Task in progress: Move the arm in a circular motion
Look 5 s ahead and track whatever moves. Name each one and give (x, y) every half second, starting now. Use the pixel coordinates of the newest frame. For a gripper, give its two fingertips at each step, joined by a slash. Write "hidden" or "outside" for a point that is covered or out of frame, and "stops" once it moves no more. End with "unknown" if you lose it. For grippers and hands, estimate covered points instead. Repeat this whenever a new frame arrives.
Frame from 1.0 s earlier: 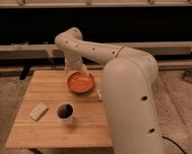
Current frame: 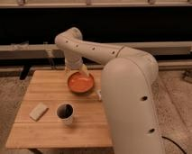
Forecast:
robot's right gripper: (84, 78)/(64, 77) (84, 78)/(64, 77) (82, 79)/(61, 79) (78, 81)/(57, 81) (78, 82)/(56, 83) (77, 84)/(55, 85) (77, 89)/(54, 90) (83, 92)/(60, 91) (95, 98)/(73, 94) (100, 96)/(78, 91) (100, 92)/(79, 88)

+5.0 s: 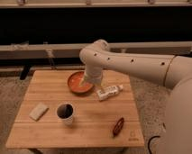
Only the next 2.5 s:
robot's right gripper: (100, 92)/(79, 88) (103, 89)/(82, 84) (102, 86)/(82, 81) (98, 84)/(78, 80) (96, 86)/(75, 82) (95, 87)/(74, 83)

